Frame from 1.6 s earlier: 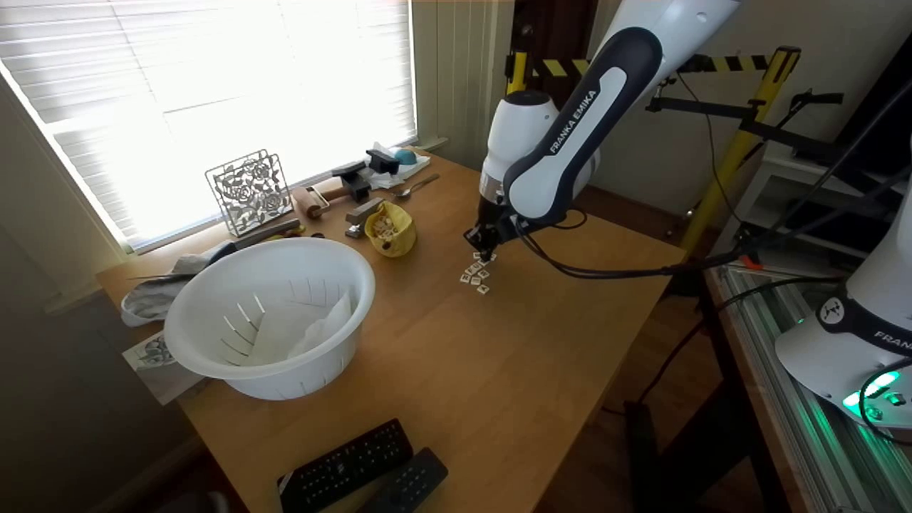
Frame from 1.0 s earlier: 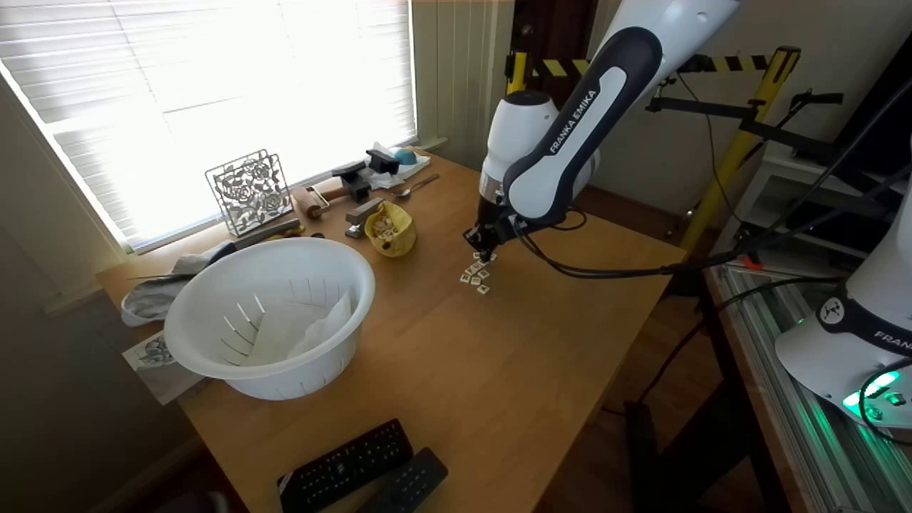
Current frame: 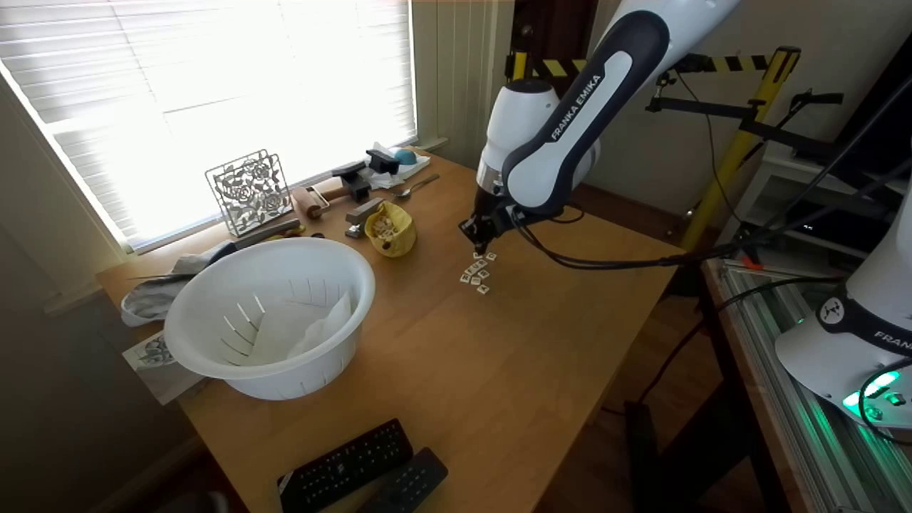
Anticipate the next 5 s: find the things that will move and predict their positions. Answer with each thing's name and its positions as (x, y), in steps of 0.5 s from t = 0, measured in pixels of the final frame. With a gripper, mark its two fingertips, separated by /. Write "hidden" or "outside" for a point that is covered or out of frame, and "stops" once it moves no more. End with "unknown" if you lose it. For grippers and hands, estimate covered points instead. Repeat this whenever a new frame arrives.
gripper: (480, 252)/(480, 252) (465, 250)/(464, 250) (463, 265)/(463, 266) (471, 275)/(471, 275) (470, 276)/(470, 277) (471, 277)/(471, 278) (476, 281)/(475, 282) (476, 283)/(476, 284) (465, 269)/(465, 269) (466, 277)/(466, 277) (467, 279)/(467, 279)

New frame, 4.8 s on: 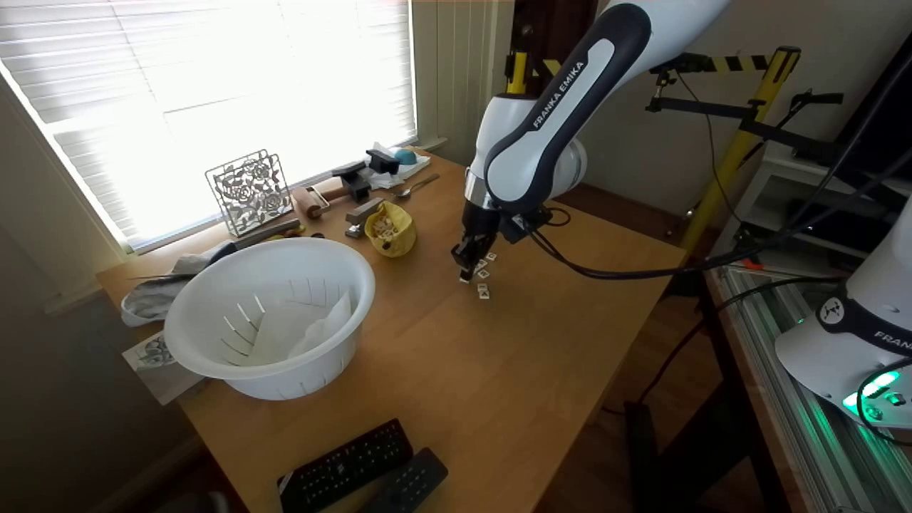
small white letter tile: (482, 288) (486, 289) (495, 291) (500, 292) (500, 292) (500, 292) (500, 292) (500, 292) (502, 294) (507, 297) (509, 298)
small white letter tile: (465, 278) (474, 285) (485, 291) stops
small white letter tile: (483, 274) (483, 274) (483, 274) (483, 274) (483, 274) (483, 274) (483, 274) (483, 274) (492, 283) (500, 291) (502, 292)
gripper: (466, 278)/(466, 278) (474, 282)/(474, 282) (491, 293)/(491, 293) (475, 279)/(475, 279) (472, 268)/(471, 269) (483, 270)/(483, 271) (483, 269)/(483, 269) (483, 274)/(483, 274) (489, 281)/(489, 281) (501, 291)/(501, 291) (485, 252)/(485, 252)

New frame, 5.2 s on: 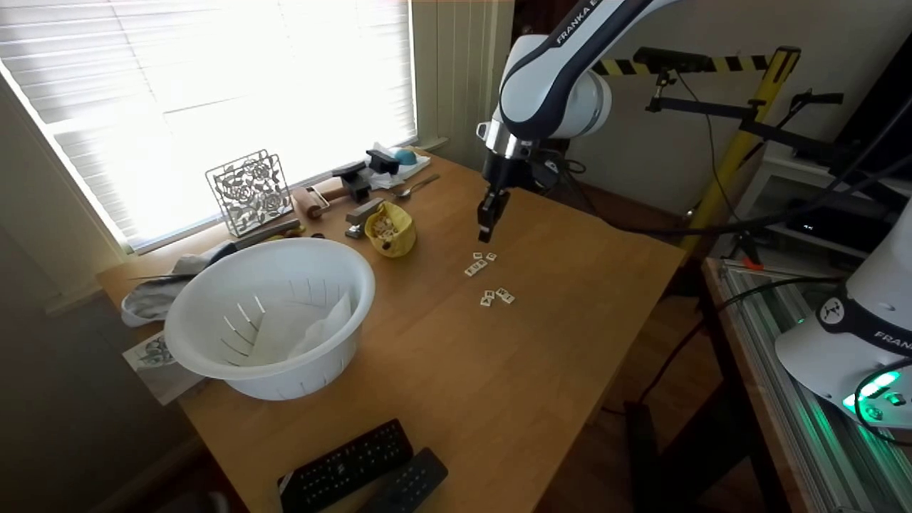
small white letter tile: (490, 256) (490, 256) (490, 256) (490, 256) (486, 256) (482, 256) (476, 255) (468, 254) (460, 252) (451, 251) (450, 251)
small white letter tile: (477, 255) (477, 255) (477, 255) (477, 255) (476, 255) (474, 255) (469, 253) (461, 251) (453, 249) (445, 247) (445, 247)
gripper: (485, 241)/(484, 241) (489, 244)/(488, 244) (497, 253)/(497, 253) (497, 256)/(497, 257) (492, 257)/(492, 257) (490, 258)/(490, 258) (485, 256)/(485, 256) (474, 253)/(474, 254) (460, 249)/(460, 250) (457, 251)/(456, 251) (471, 247)/(469, 249)

